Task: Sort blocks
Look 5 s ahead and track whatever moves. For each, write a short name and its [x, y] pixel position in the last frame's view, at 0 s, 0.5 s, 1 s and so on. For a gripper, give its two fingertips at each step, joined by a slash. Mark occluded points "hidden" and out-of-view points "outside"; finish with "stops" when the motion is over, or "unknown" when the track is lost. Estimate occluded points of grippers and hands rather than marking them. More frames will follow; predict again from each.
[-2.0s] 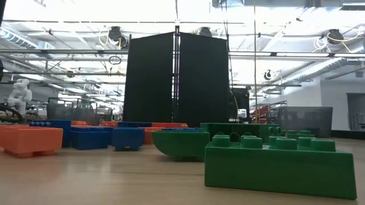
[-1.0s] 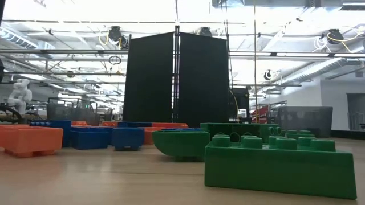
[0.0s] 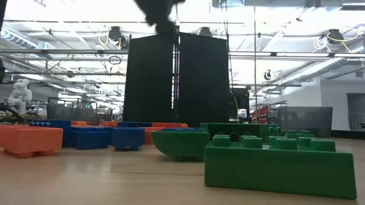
long red block: [167, 128] [167, 128] [167, 128] [166, 128] [170, 101] [138, 77] [96, 88] [82, 108] [82, 120] stops
long blue block: [135, 128] [135, 128] [135, 128] [127, 122] [102, 126] [90, 132] stops
robot's left gripper: [180, 46]/[176, 36] [147, 97]/[144, 90] [167, 101]/[164, 98] [165, 122]/[162, 123] [168, 108]/[167, 108] [144, 65]/[146, 65] [90, 90]/[94, 91] [80, 96]/[91, 99] [118, 88]/[123, 77] [135, 86]/[120, 82] [135, 118]/[116, 121]

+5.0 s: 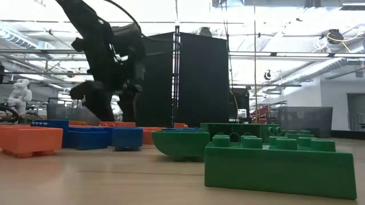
small red block: [128, 127] [135, 127] [145, 115] [104, 80] hidden hidden hidden hidden hidden hidden hidden
robot's left gripper: [135, 118]/[116, 121] [139, 120]/[133, 123] [146, 105]/[144, 106] [99, 75]/[103, 76] [76, 97]/[81, 98] [74, 96]/[87, 100] [111, 79]/[116, 71] [76, 83]/[95, 75] [68, 97]/[91, 93] [67, 116]/[88, 118] [84, 118]/[89, 118]
robot's right gripper: outside outside outside [360, 4]/outside [357, 5]/[364, 23] stops

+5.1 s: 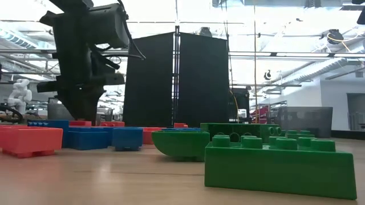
small red block: [84, 124] [121, 88] [93, 83] [74, 91] [67, 106] hidden hidden hidden hidden hidden hidden
robot's left gripper: [87, 117]/[92, 117] [123, 79]/[127, 77] [95, 65]/[99, 66] [75, 85]/[79, 86] [69, 99]/[73, 100] [79, 98]/[95, 99] [151, 54]/[155, 43] [173, 80]/[176, 69] [180, 101]/[183, 93] [181, 116]/[184, 111] [187, 127]/[189, 124]
robot's right gripper: [357, 7]/[363, 24] [351, 7]/[356, 24] [350, 6]/[355, 23] [350, 6]/[355, 23] [350, 6]/[354, 23] [350, 6]/[354, 23] stops

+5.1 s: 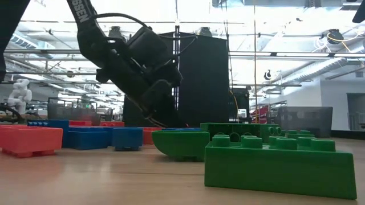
small red block: [182, 127] [165, 105] [118, 89] [81, 96] [75, 111] [73, 117] [73, 117] [73, 117] hidden hidden hidden
red block: [79, 126] [79, 126] [79, 126] [79, 126] [79, 126] [79, 126] [79, 126] [79, 126] [82, 126] [84, 120] [85, 109]
robot's left gripper: [188, 125]/[191, 123] [180, 110]/[184, 108] [106, 76]/[113, 78] [66, 101]/[75, 102] [66, 100]/[79, 102] [99, 85]/[114, 84] [104, 75]/[99, 63] [84, 101]/[65, 92] [78, 129]/[66, 130] [105, 100]/[105, 100] [107, 64]/[111, 64]
robot's right gripper: [350, 4]/[357, 23] [349, 5]/[356, 23] [345, 14]/[352, 30] [346, 24]/[356, 41] [346, 24]/[355, 40] [346, 23]/[355, 40] [345, 23]/[355, 40] [349, 24]/[359, 41] stops

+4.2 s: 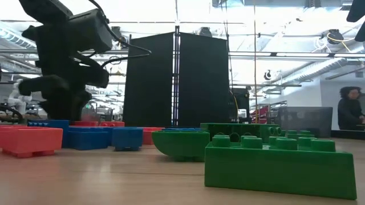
red block: [83, 126] [84, 115] [86, 104] [86, 99] [86, 118] stops
curved red block: [112, 126] [112, 126] [112, 126] [112, 126] [112, 126] [112, 126] [112, 126] [118, 126] [125, 126] [130, 128] [136, 130]
robot's left gripper: [81, 126]/[78, 127] [116, 74]/[119, 74] [95, 72]/[99, 73] [81, 98]/[85, 99] [73, 99]/[87, 104] [125, 74]/[133, 65] [125, 76]/[116, 62] [123, 113]/[114, 108] [119, 129]/[113, 129] [119, 127]/[117, 127] [127, 117]/[121, 118]

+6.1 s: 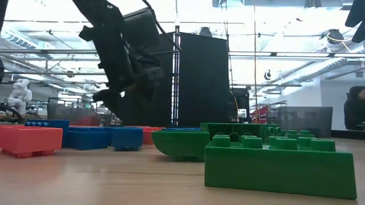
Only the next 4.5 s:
curved red block: [136, 130] [140, 122] [144, 113] [107, 81] [84, 91] [67, 109] [60, 116] [60, 116] hidden [60, 116]
robot's left gripper: [132, 118]/[152, 113] [128, 132]/[147, 127] [143, 117]/[151, 114] [103, 72]/[110, 72] [82, 88]/[90, 89] [73, 94]/[90, 97] [104, 96]/[123, 89] [111, 83]/[97, 66] [110, 111]/[83, 106] [102, 124]/[85, 122]
robot's right gripper: [348, 29]/[356, 42] [348, 28]/[356, 42] [348, 28]/[356, 42] [341, 27]/[349, 41] stops

